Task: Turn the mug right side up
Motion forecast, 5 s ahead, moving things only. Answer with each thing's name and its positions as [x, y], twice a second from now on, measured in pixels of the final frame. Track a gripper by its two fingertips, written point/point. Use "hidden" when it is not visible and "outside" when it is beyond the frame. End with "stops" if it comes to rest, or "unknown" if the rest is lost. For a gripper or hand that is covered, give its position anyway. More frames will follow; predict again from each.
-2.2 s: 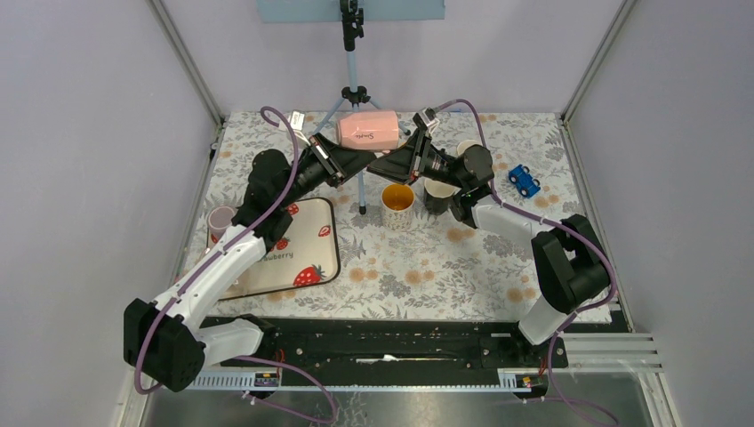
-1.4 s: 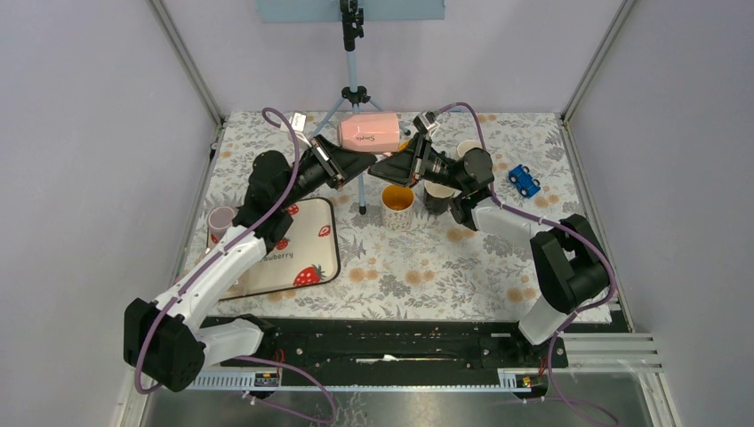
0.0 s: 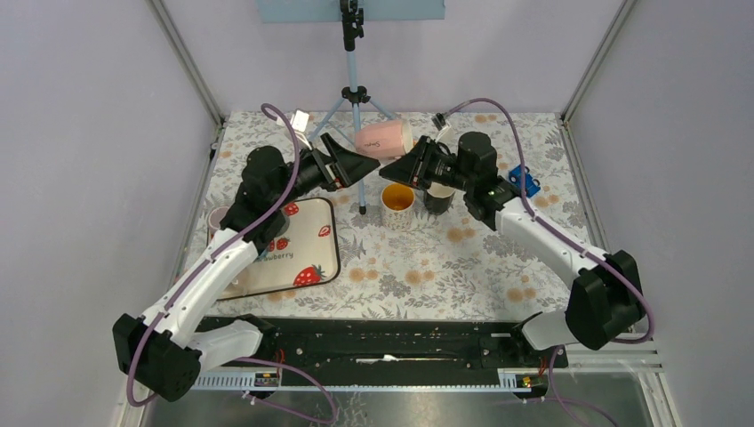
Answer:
pink mug: [384, 139] [428, 138] [475, 157] [517, 206] hidden hidden hidden [500, 196] stops
left gripper: [365, 149]/[381, 164] [363, 159]/[383, 175] [366, 165]/[386, 180] [372, 168]/[391, 185] [374, 173]/[392, 188] [376, 178]/[392, 191] [379, 181]/[393, 194] [382, 185]/[396, 198] [377, 196]/[389, 209] [375, 200]/[387, 213] [374, 205]/[385, 218]
right gripper: [385, 165]/[378, 173] [424, 165]/[419, 172] [471, 174]/[466, 180] [505, 186]/[500, 190] [502, 189]/[495, 194] [499, 193]/[490, 199] [494, 193]/[485, 201] [489, 193]/[478, 202] [487, 195]/[476, 206] [486, 194]/[474, 206] [482, 193]/[470, 210]

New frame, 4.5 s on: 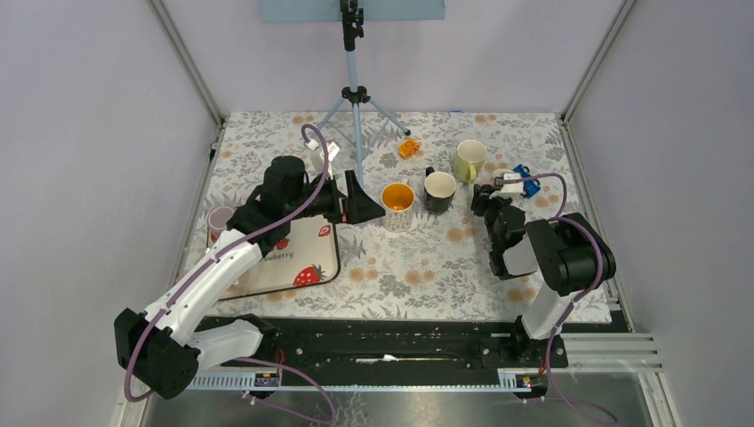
dark gray mug: hidden hidden hidden hidden hidden [271, 217] [271, 217] [271, 217] [271, 217] [283, 220] [305, 224]
left gripper: [375, 201]/[386, 213] [373, 205]/[385, 218] [373, 205]/[384, 218] [370, 205]/[382, 217] [351, 199]/[363, 211] [312, 198]/[322, 210] [280, 197]/[286, 209] [272, 193]/[272, 203] [276, 188]/[269, 196] [292, 190]/[283, 196] [320, 198]/[310, 202]
right gripper: [485, 193]/[474, 206] [482, 193]/[470, 210] [487, 190]/[472, 197] [491, 178]/[471, 191] [492, 163]/[466, 184] [486, 159]/[455, 186] [477, 158]/[445, 190] stops

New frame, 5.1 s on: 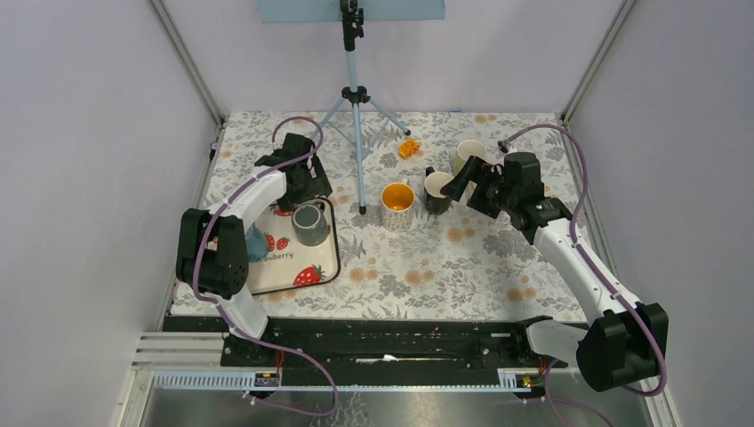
dark gray mug: [310, 225] [310, 226] [310, 227] [311, 230] [312, 233] [310, 234] [314, 231] [323, 217] [338, 209] [354, 211] [364, 215]
left gripper: [326, 199]/[316, 203] [328, 204]/[319, 207] [330, 210]/[321, 210] [326, 212]/[318, 212] [318, 213]/[309, 213] [316, 216]/[308, 216] [316, 211]/[309, 212] [327, 195]/[323, 197] [348, 183]/[345, 187] [368, 181]/[364, 186] [379, 183]/[377, 188]
right gripper: [471, 157]/[439, 191] [470, 158]/[439, 192] [469, 159]/[438, 194] [469, 161]/[437, 195] [469, 163]/[438, 197] [469, 163]/[438, 197] [463, 165]/[434, 197] [440, 178]/[419, 199] [420, 185]/[405, 199] [410, 187]/[399, 197] [404, 187]/[395, 196]

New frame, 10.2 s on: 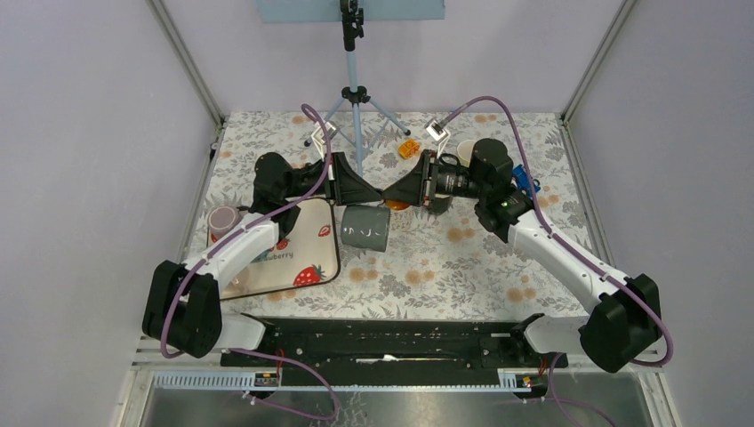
dark gray mug: [365, 228] [368, 231] [368, 231] [375, 235] [381, 236] [382, 237] [384, 237] [389, 244] [394, 251] [403, 258] [419, 267]
left gripper: [384, 195]/[382, 199] [384, 198]/[382, 203] [384, 198]/[382, 203] [384, 204]/[382, 209] [385, 208]/[383, 212] [385, 209]/[383, 213] [386, 209]/[384, 213] [392, 216]/[390, 221] [399, 223]/[396, 228] [406, 231]/[403, 236] [415, 241]/[411, 245]
right gripper: [388, 189]/[382, 195] [386, 193]/[382, 199] [386, 193]/[382, 199] [389, 197]/[385, 203] [390, 198]/[386, 204] [389, 200]/[385, 206] [391, 203]/[387, 209] [398, 211]/[394, 217] [404, 220]/[401, 226] [413, 228]/[410, 234] [428, 239]/[425, 244]

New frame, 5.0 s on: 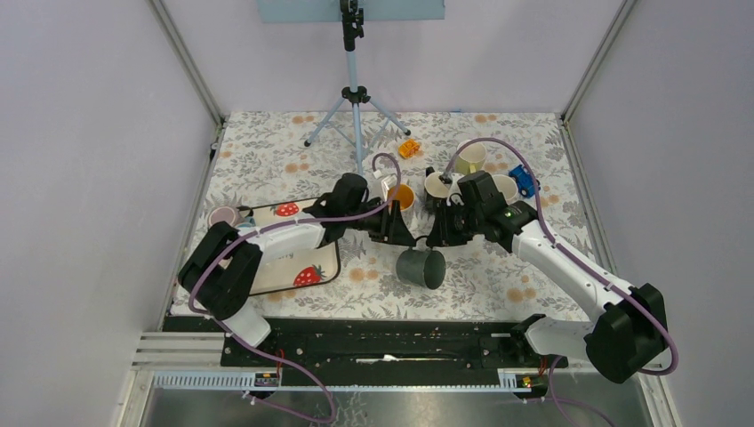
dark gray mug: [421, 268] [437, 268] [452, 265] [463, 256] [470, 248] [468, 246] [464, 243] stops
left gripper: [416, 242]/[412, 245] [417, 242]/[418, 248] [416, 242]/[420, 250] [412, 243]/[416, 252] [409, 244]/[412, 252] [409, 244]/[412, 252] [409, 244]/[412, 252] [406, 236]/[411, 246] [401, 220]/[409, 233] [356, 207]/[363, 220] [300, 200]/[306, 211]
right gripper: [429, 239]/[426, 245] [444, 242]/[440, 245] [457, 240]/[451, 241] [465, 232]/[459, 232] [471, 225]/[465, 225] [469, 222]/[464, 222] [471, 220]/[459, 220] [468, 211]/[453, 214] [460, 196]/[447, 205] [449, 184]/[435, 199] [444, 179]/[429, 196]

